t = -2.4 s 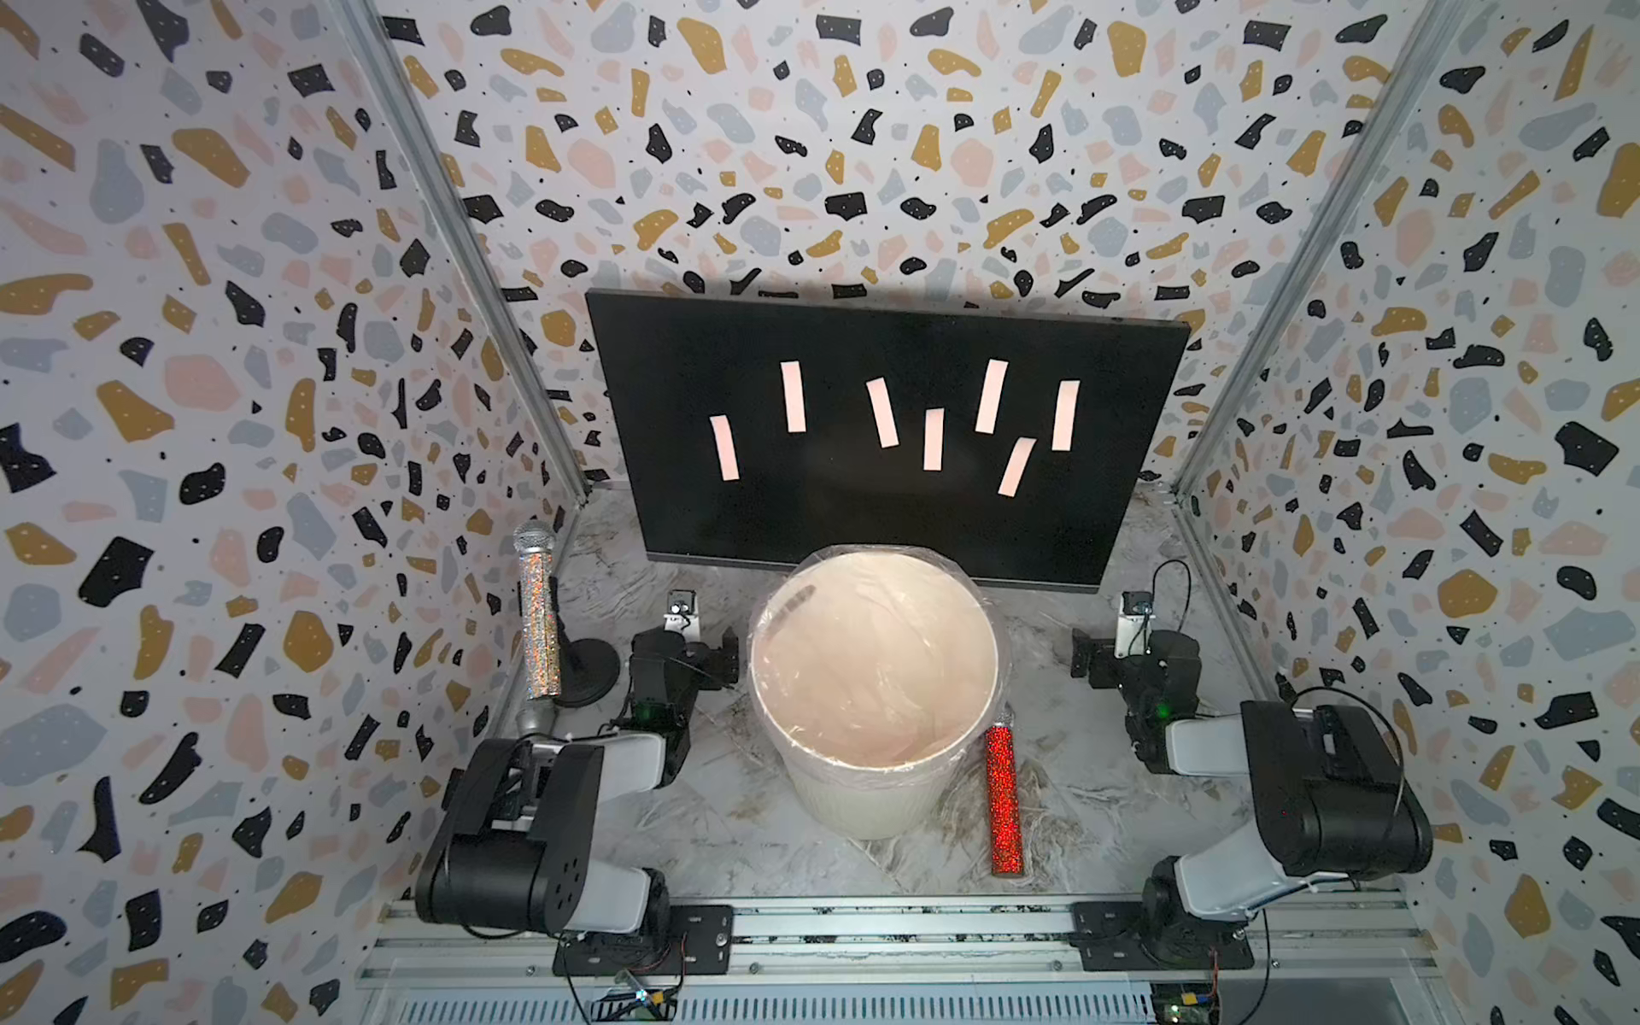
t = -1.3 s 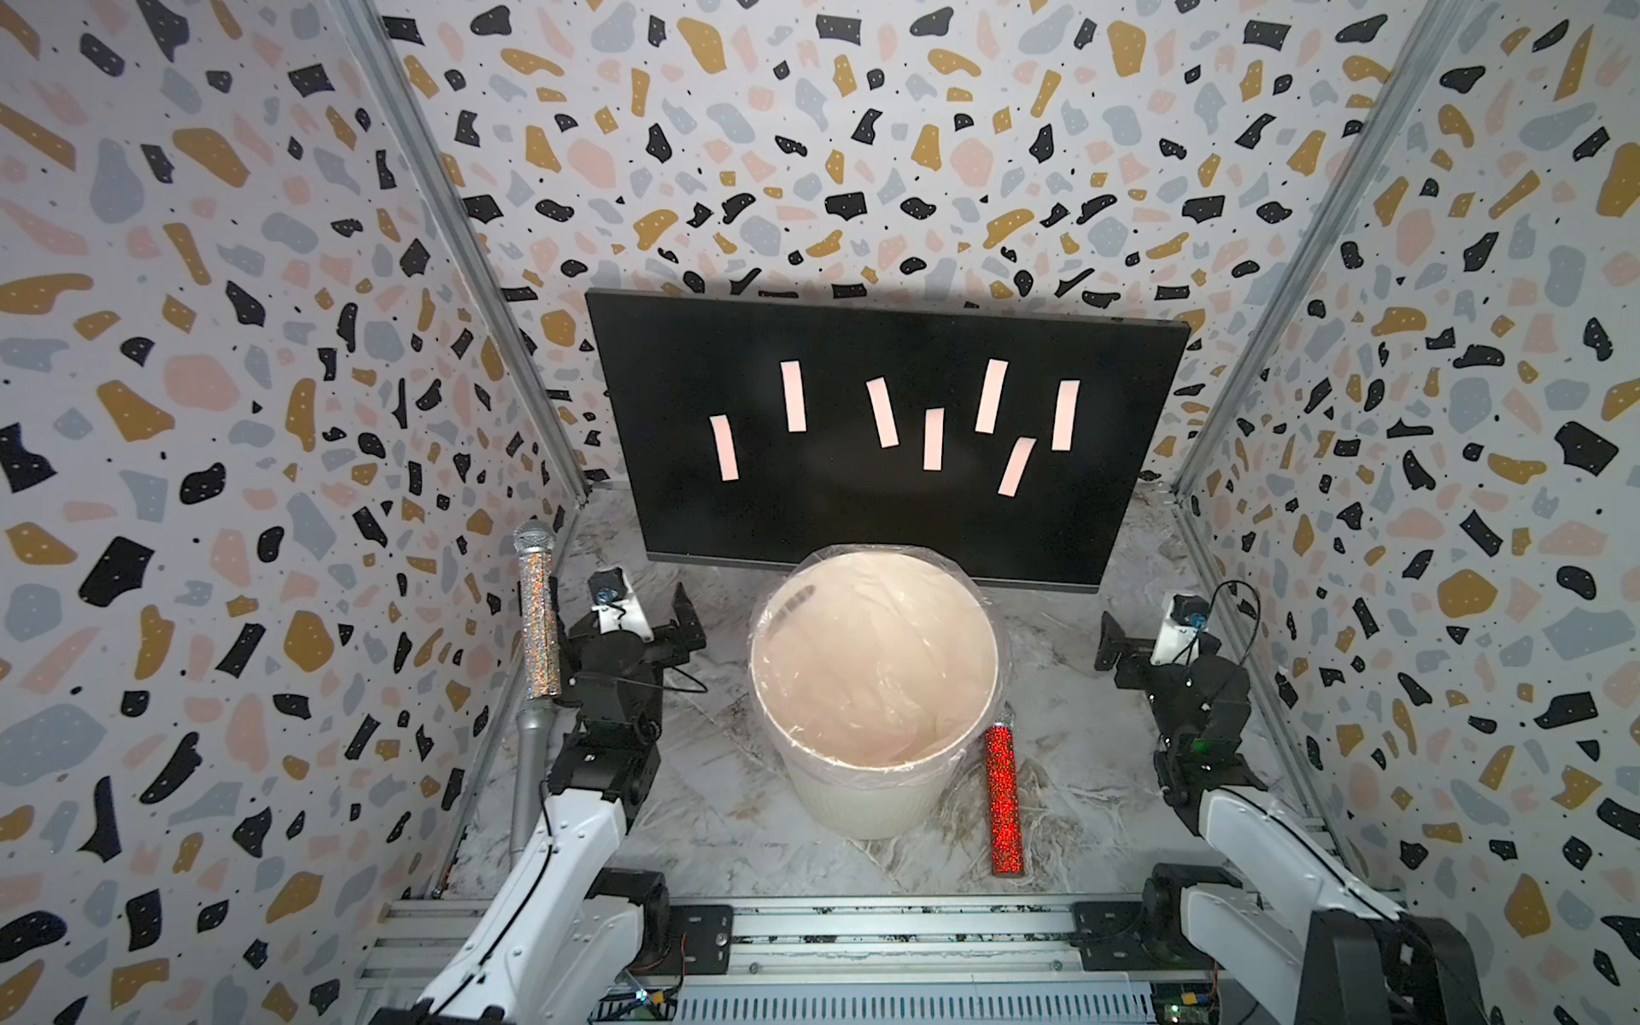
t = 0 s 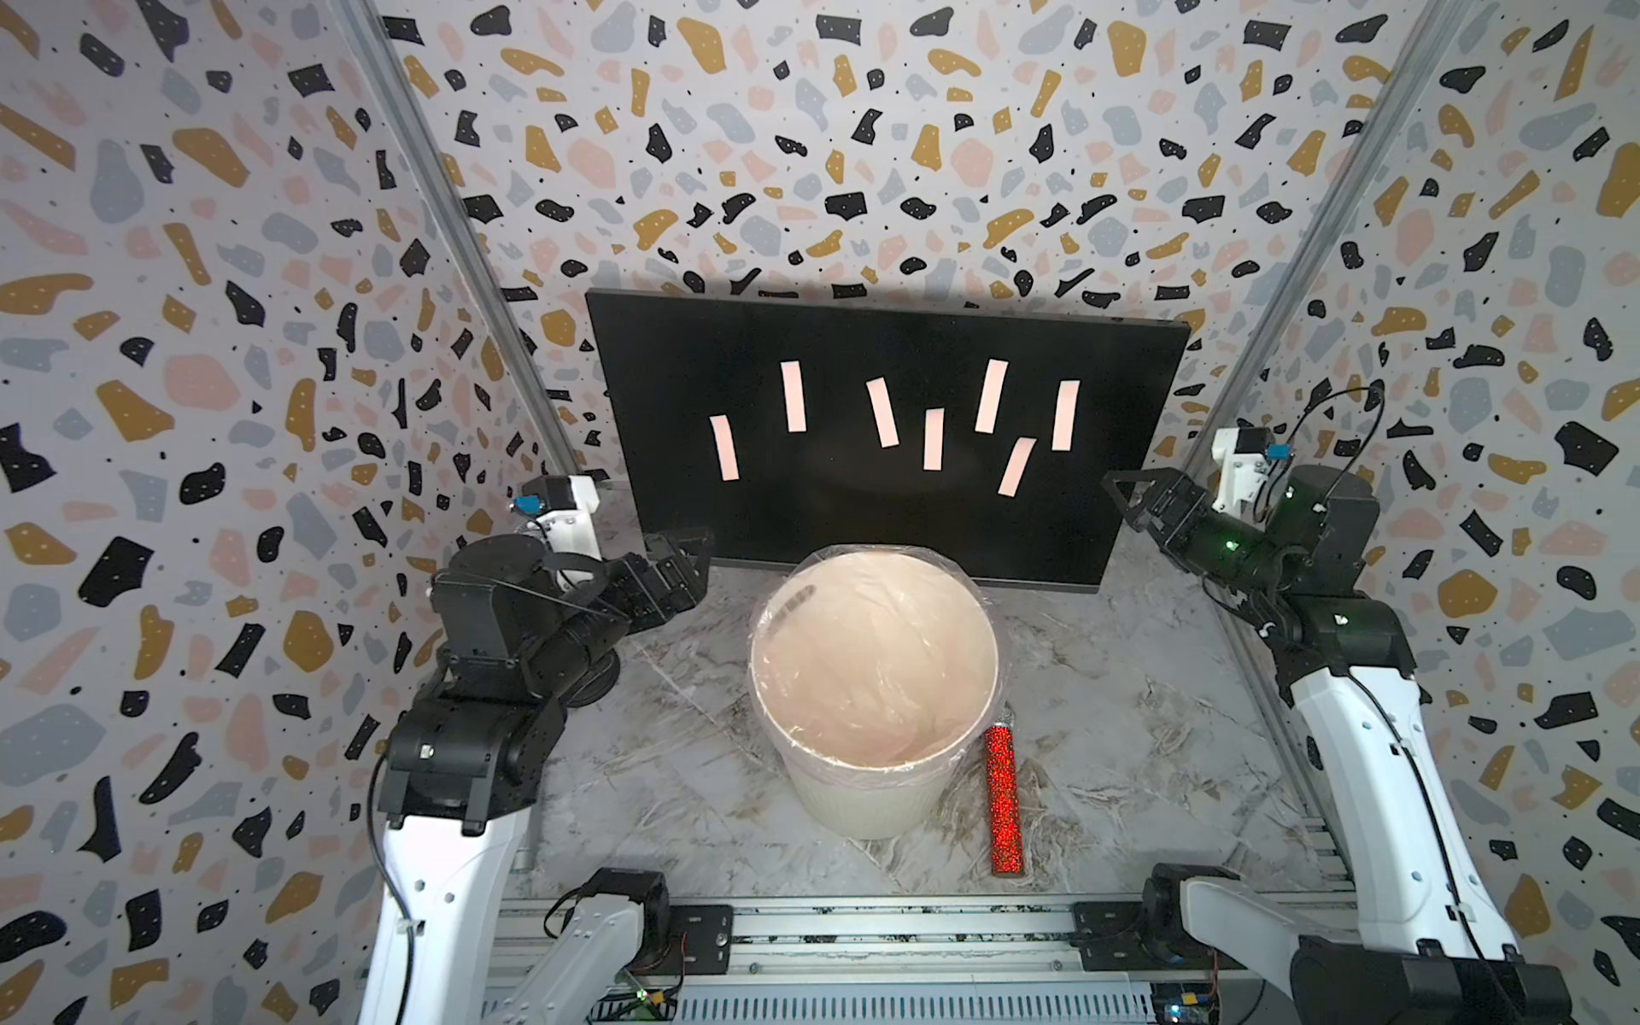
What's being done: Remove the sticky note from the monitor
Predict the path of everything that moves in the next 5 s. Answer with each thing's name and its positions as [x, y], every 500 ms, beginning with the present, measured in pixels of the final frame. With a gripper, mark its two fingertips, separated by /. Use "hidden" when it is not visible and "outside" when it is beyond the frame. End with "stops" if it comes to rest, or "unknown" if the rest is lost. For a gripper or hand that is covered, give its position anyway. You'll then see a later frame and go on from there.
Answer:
robot's left gripper: [649, 555]/[711, 532] [702, 546]/[754, 536] [715, 544]/[764, 534] stops
robot's right gripper: [1105, 477]/[1137, 509] [1091, 453]/[1109, 484] [1084, 434]/[1094, 466] [1074, 425]/[1081, 454] [1073, 413]/[1076, 438] [1068, 406]/[1071, 430] [1063, 407]/[1067, 429] [1025, 444]/[1030, 462] [1031, 450]/[1037, 467] [1048, 431]/[1057, 450] [1050, 426]/[1055, 438]

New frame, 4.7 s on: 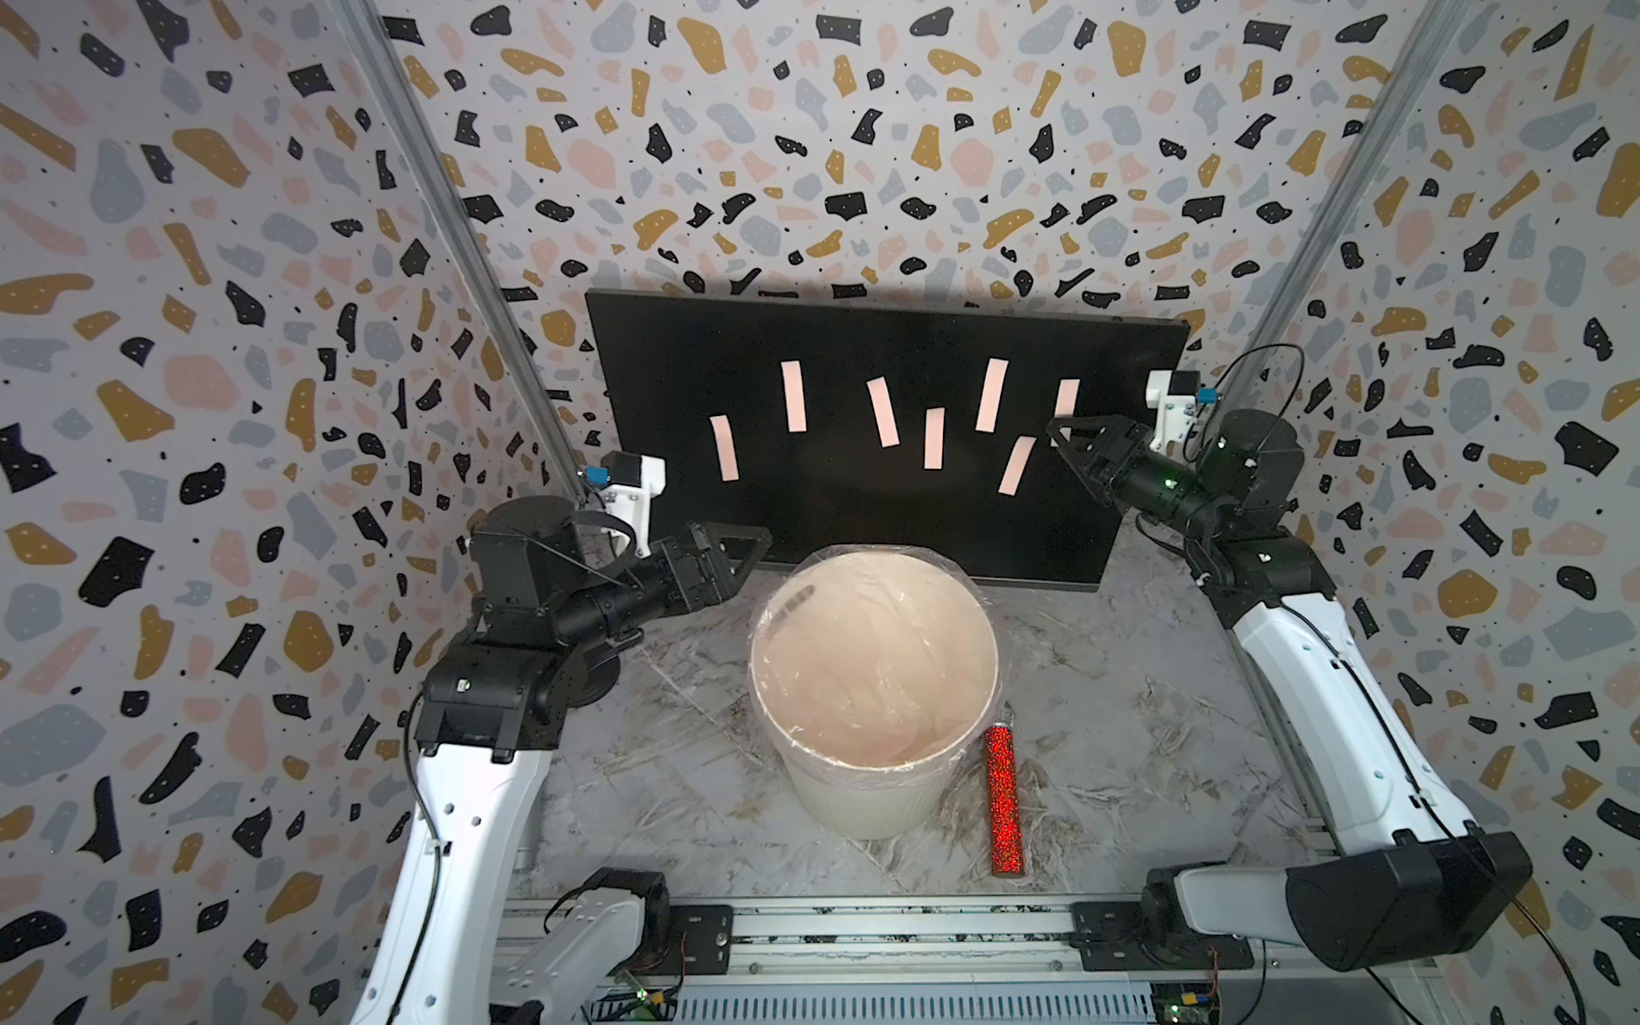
pink sticky note: [1063, 415] [1066, 423] [1068, 430] [1046, 458] [1009, 500] [967, 556] [905, 671] [889, 720] hidden hidden hidden
robot's left gripper: [723, 547]/[770, 536] [724, 548]/[771, 537] [724, 548]/[770, 537] [724, 548]/[771, 537] [727, 554]/[774, 543] [732, 567]/[778, 553] stops
robot's right gripper: [1050, 423]/[1058, 441] [1052, 430]/[1054, 434] [1055, 440]/[1055, 441] [1050, 477]/[1050, 478] [1034, 509]/[1034, 510] [956, 586]/[957, 586] [919, 695]/[920, 694] [905, 713]/[918, 702] [905, 685]/[937, 658] [939, 583]/[1004, 552] [972, 519]/[1031, 523]

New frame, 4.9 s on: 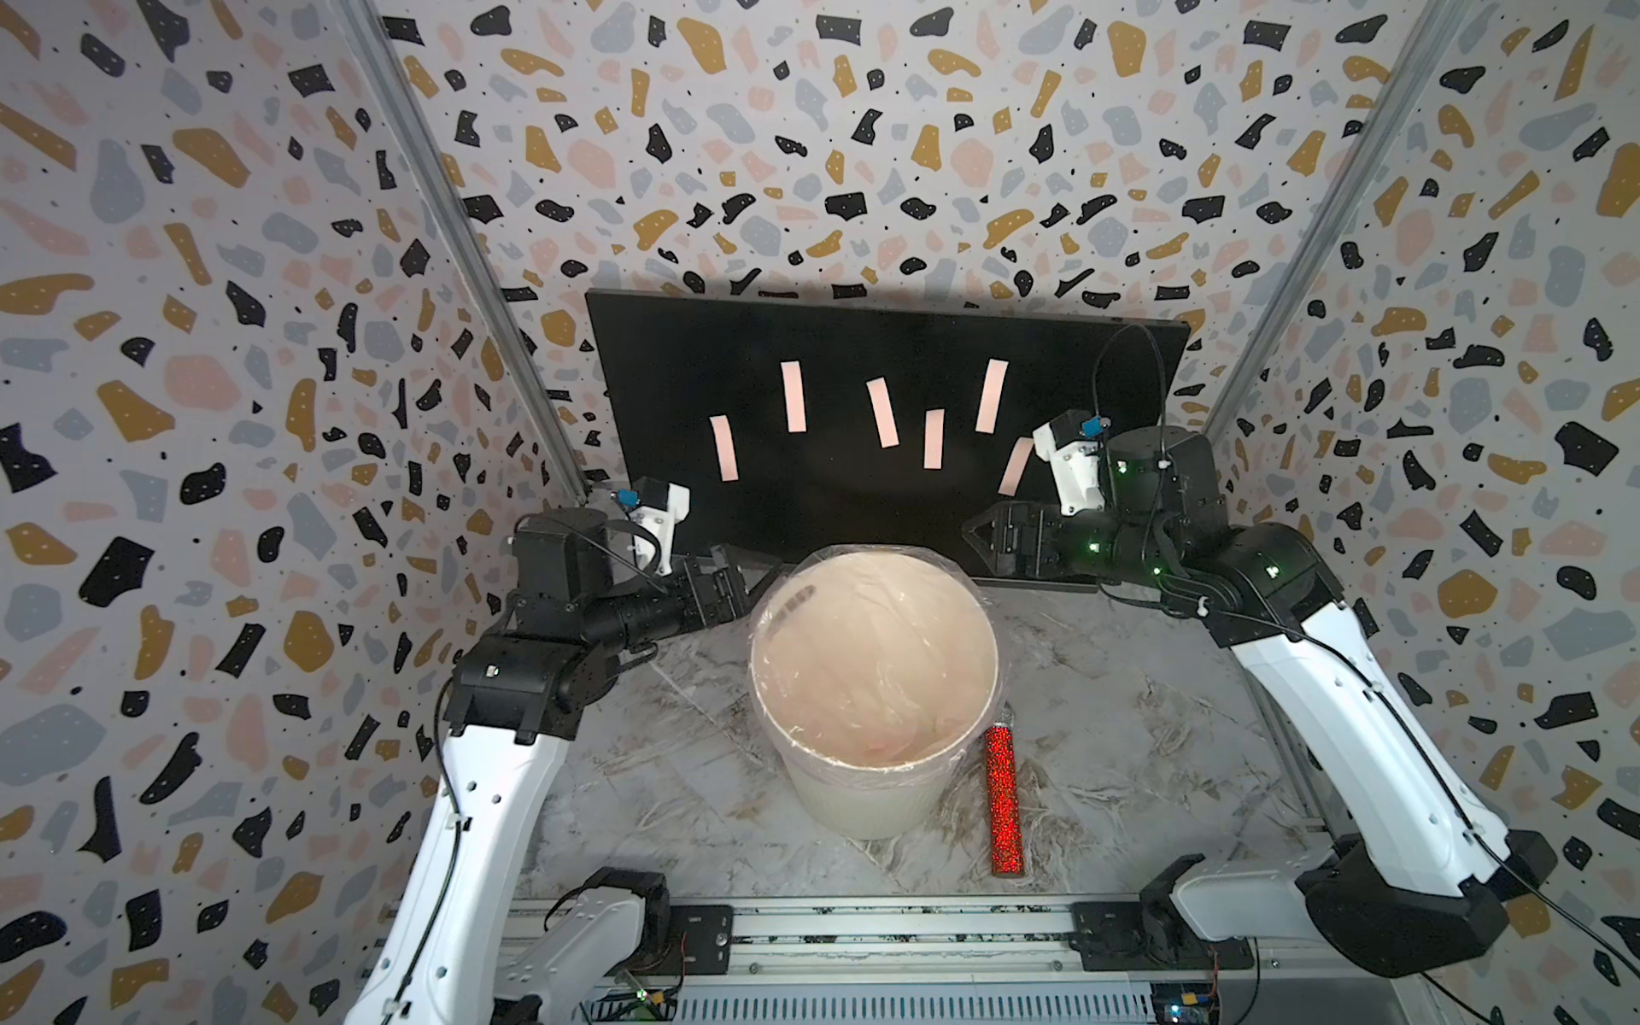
robot's right gripper: [964, 528]/[1028, 525] [1001, 490]/[1033, 515] [1001, 470]/[1022, 494] [1000, 463]/[1016, 485] [996, 484]/[1017, 501] [985, 495]/[1011, 506] [979, 489]/[1005, 496] [987, 481]/[1010, 487] [999, 482]/[1008, 485] [1004, 487]/[1005, 488] [1007, 499]/[1008, 500]

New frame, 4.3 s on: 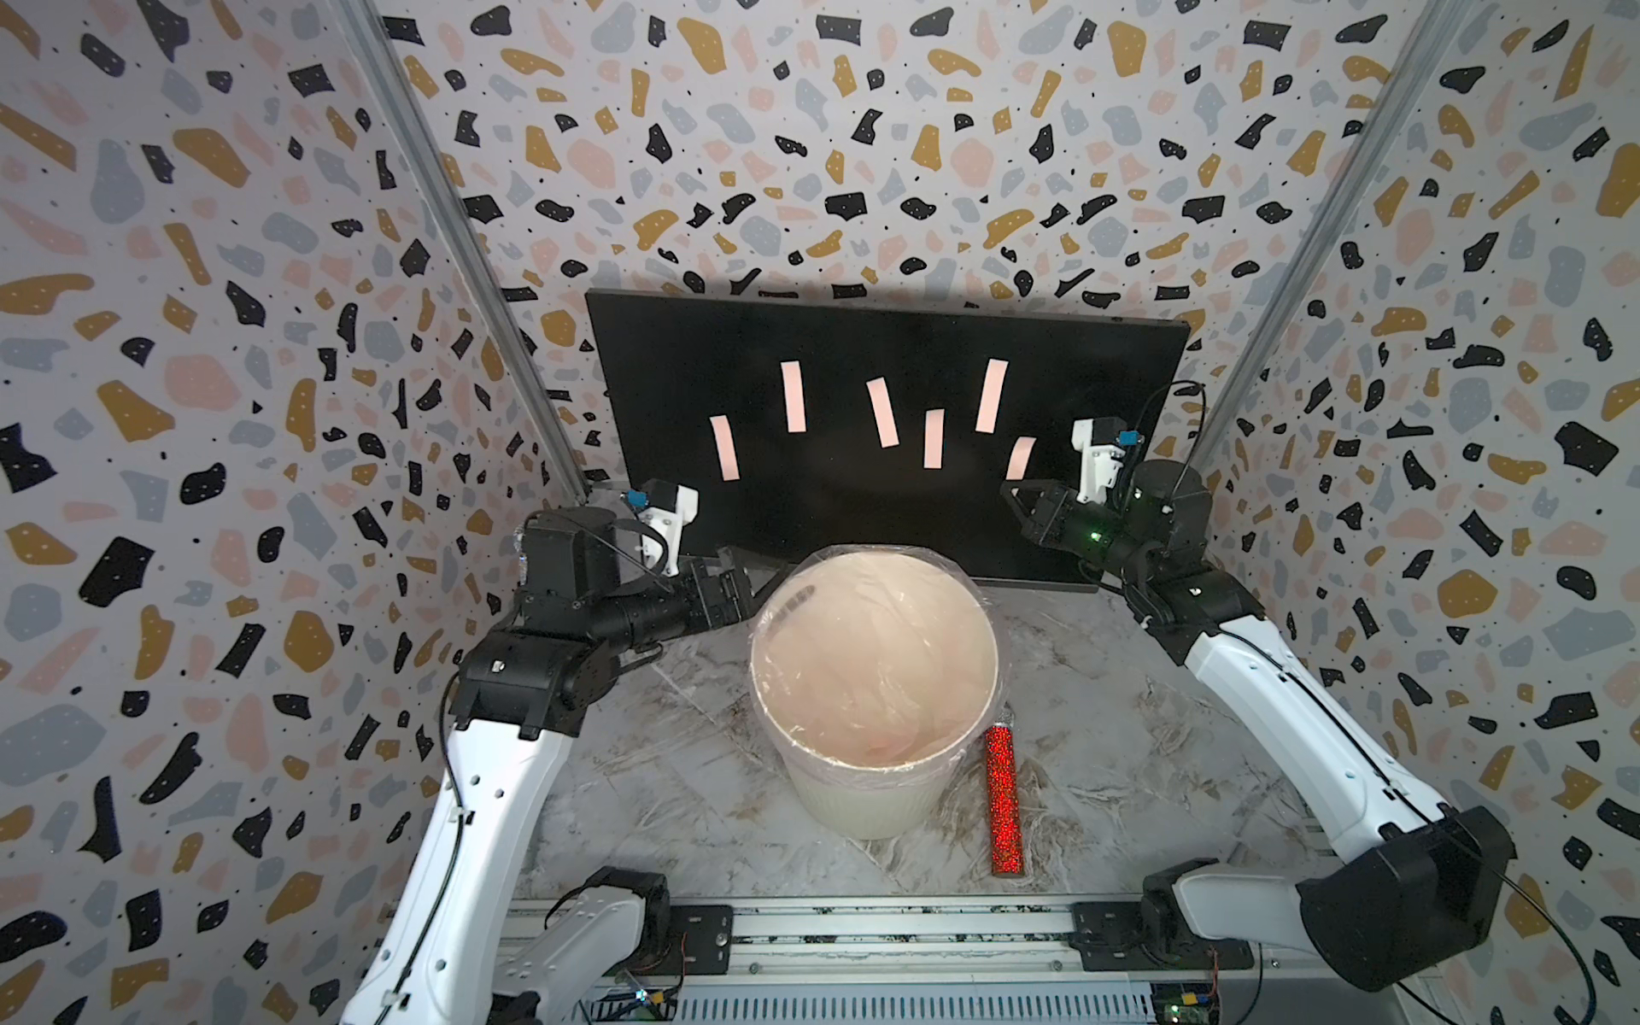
pink sticky note: [1017, 464] [1008, 482] [999, 500] [983, 530] [939, 605] [895, 680] [867, 729] stops
robot's right gripper: [1004, 485]/[1005, 486] [1004, 495]/[1005, 495] [1012, 512]/[1013, 512] [967, 560]/[967, 560] [900, 642]/[901, 641] [876, 700]/[878, 697] [871, 704]/[893, 676] [871, 650]/[912, 601] [909, 558]/[976, 513] [940, 493]/[1003, 484] [962, 445]/[1008, 459]

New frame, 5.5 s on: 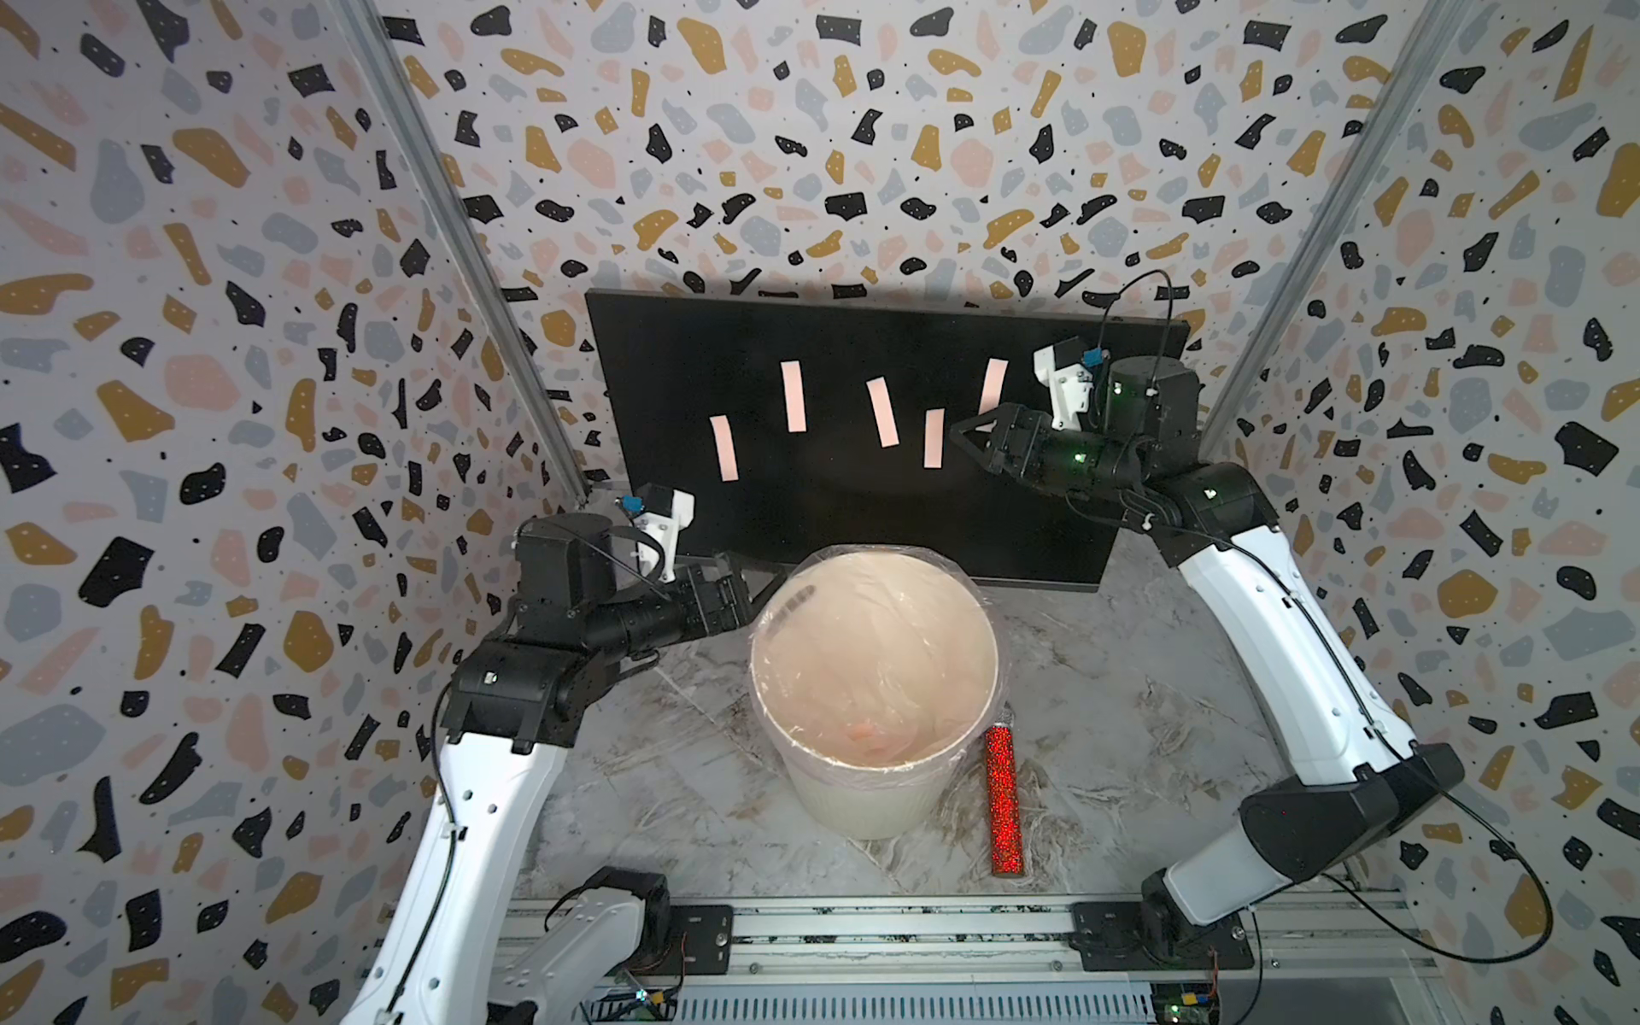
pink sticky note: [989, 395] [989, 395] [989, 395] [989, 395] [989, 403] [993, 427] [957, 498] [910, 579] [870, 650] [861, 705] [858, 738]
robot's right gripper: [954, 430]/[988, 448] [953, 417]/[977, 433] [960, 415]/[974, 425] [967, 419]/[968, 420] [970, 431]/[972, 432] [971, 457]/[972, 457] [951, 514]/[952, 515] [905, 612]/[906, 612] [883, 685]/[885, 683] [883, 696]/[898, 677] [900, 594]/[928, 567]

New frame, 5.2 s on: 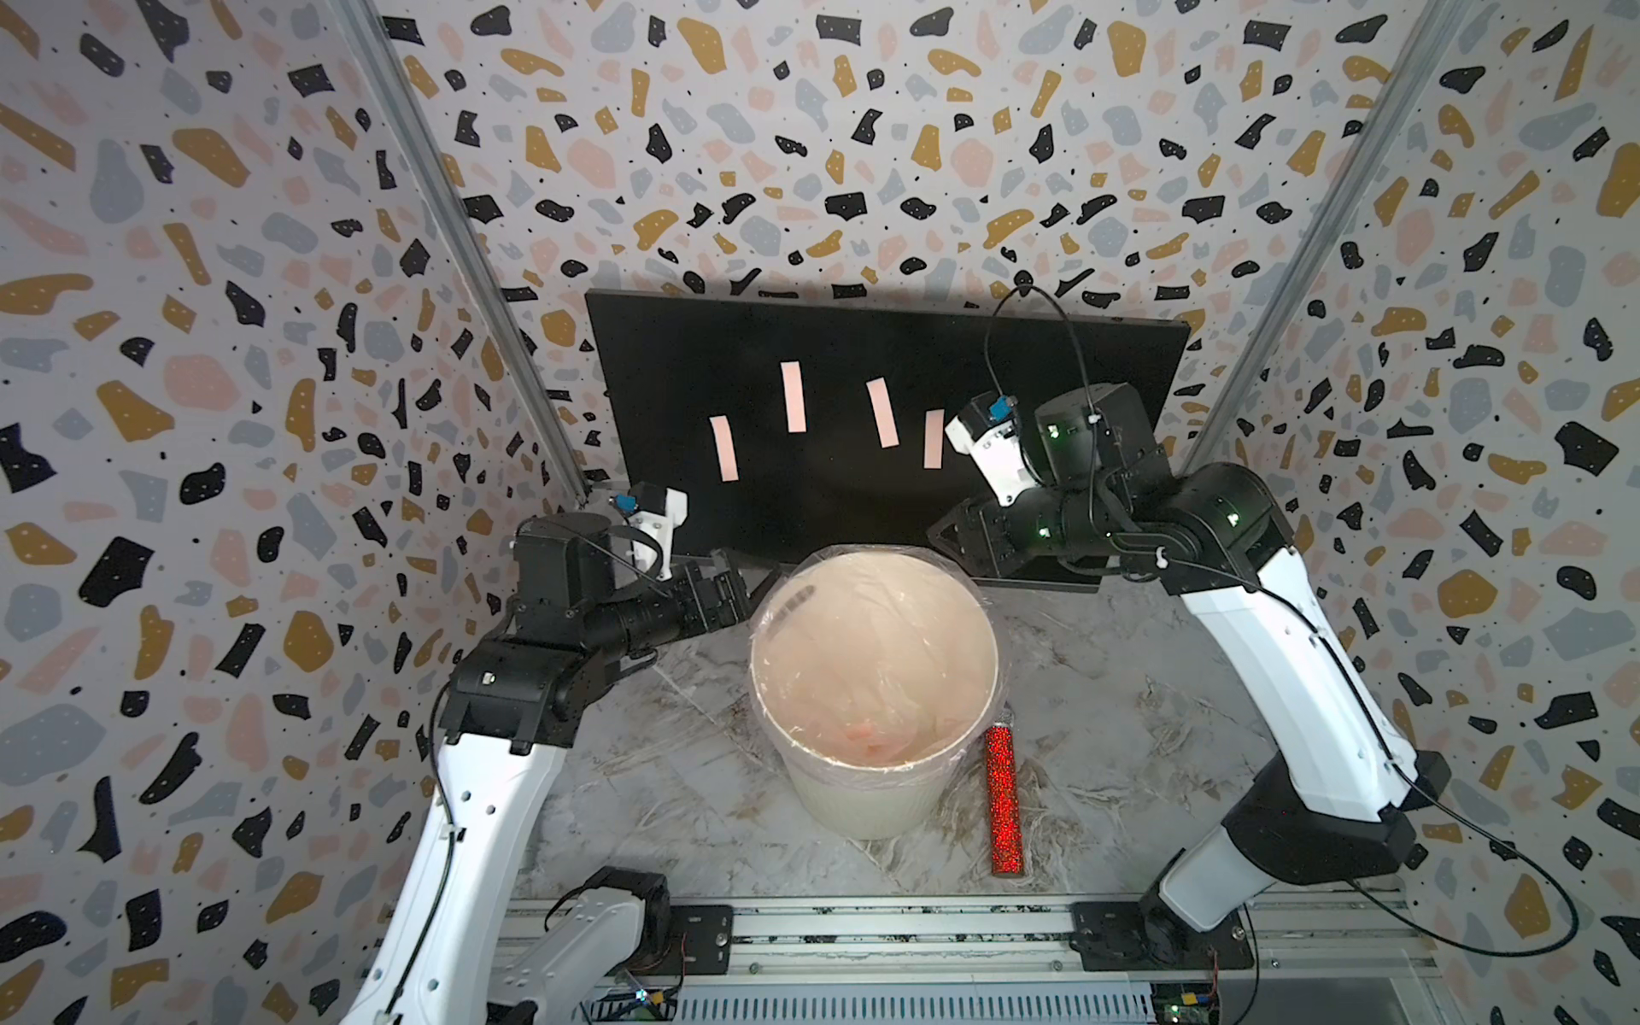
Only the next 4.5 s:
pink sticky note: [933, 438] [933, 438] [933, 438] [933, 438] [933, 438] [931, 438] [927, 436] [934, 438] [929, 476] [921, 524]
robot's right gripper: [927, 536]/[959, 519] [922, 483]/[953, 481] [907, 483]/[939, 482] [910, 477]/[942, 476] [913, 476]/[943, 473] [913, 454]/[938, 449] [926, 447]/[927, 447] [929, 449]/[931, 449] [940, 466]/[941, 465] [929, 534]/[930, 534]

